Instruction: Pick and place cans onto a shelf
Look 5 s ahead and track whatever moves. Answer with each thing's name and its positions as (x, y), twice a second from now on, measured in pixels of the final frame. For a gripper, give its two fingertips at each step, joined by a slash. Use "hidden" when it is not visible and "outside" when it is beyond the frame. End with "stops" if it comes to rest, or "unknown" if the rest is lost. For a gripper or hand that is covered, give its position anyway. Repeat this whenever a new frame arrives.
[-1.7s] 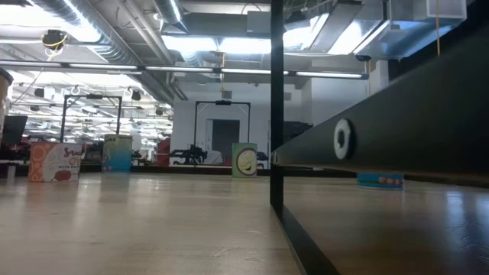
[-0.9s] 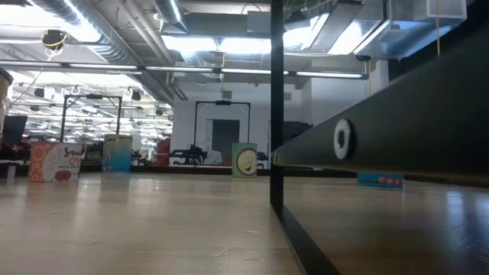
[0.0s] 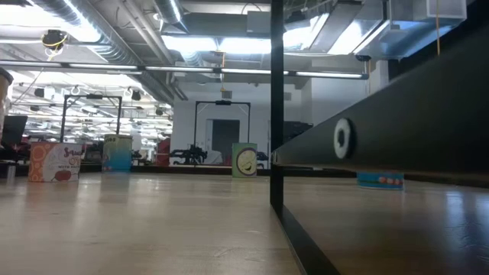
white patterned container with yellow rim: (3, 108) (3, 108) (3, 108) (4, 117) (5, 137) (6, 149) hidden hidden hidden hidden hidden
robot's left gripper: outside outside (58, 14)/(34, 0) outside (24, 75)/outside outside outside outside outside outside outside

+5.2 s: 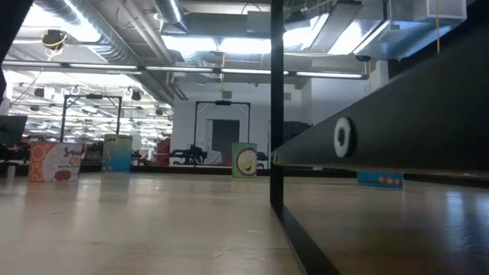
spicy black beans can: hidden hidden hidden hidden hidden hidden (312, 147) (284, 152) (276, 167) (257, 166) (242, 165)
robot's left gripper: outside outside outside outside outside outside outside outside outside outside (187, 87)/(187, 87)
robot's right gripper: outside outside outside outside outside outside outside outside outside outside (320, 3)/(321, 8)

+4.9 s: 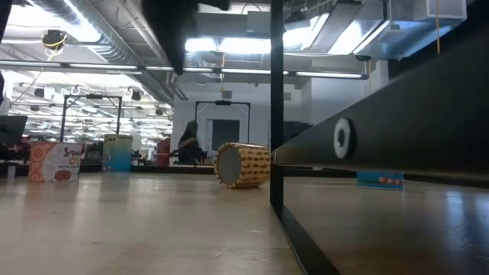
spicy black beans can: (243, 165) (239, 165) (235, 165) (231, 165) (231, 165) (231, 165) (233, 165) (237, 162) (241, 159) (243, 162) (243, 167)
robot's left gripper: (180, 76)/(180, 76) (182, 141)/(182, 141) (210, 143)/(210, 143) (199, 146)/(199, 146) (207, 143)/(207, 143) (210, 140)/(210, 140) (210, 160)/(210, 160) (212, 160)/(212, 160) (216, 159)/(216, 159) (217, 178)/(217, 178) (215, 176)/(215, 176)
robot's right gripper: outside (307, 59)/(306, 62) (275, 91)/(276, 93) (262, 98)/(264, 100) (256, 117)/(257, 120) (257, 138)/(258, 140) (251, 147)/(252, 149) (247, 155)/(247, 158) (242, 146)/(243, 150) (243, 145)/(243, 146) (240, 140)/(240, 141)

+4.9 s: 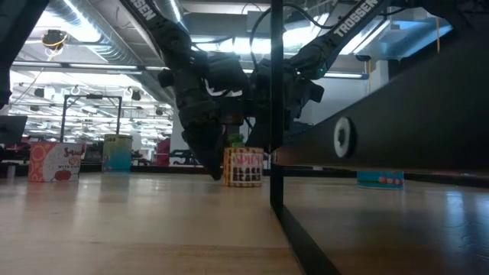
spicy black beans can: (243, 167) (242, 167) (242, 167) (242, 167) (241, 166) (245, 166) (264, 91) (301, 6) hidden hidden hidden
robot's left gripper: (217, 180)/(217, 180) (189, 127)/(189, 127) (189, 89)/(189, 89) (187, 89)/(187, 89) (186, 89)/(186, 89) (186, 89)/(186, 89) (184, 91)/(184, 91) stops
robot's right gripper: (242, 141)/(242, 142) (239, 117)/(239, 118) (251, 107)/(250, 111) (241, 122)/(242, 126) (242, 154)/(242, 157) (236, 153)/(236, 153) (255, 88)/(255, 88) outside outside outside outside

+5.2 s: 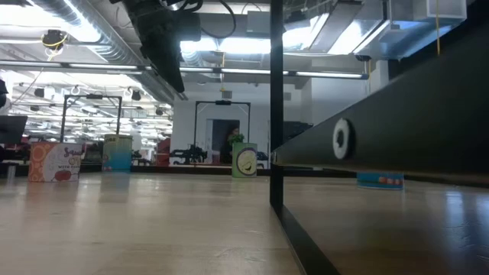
robot's left gripper: (182, 91)/(182, 91) (182, 90)/(182, 90) (181, 88)/(181, 88) (181, 87)/(181, 87) (181, 87)/(181, 87) (180, 87)/(180, 87) (173, 72)/(173, 72) (124, 74)/(124, 74) (86, 93)/(84, 91) (75, 106)/(78, 105) (67, 135)/(69, 136)

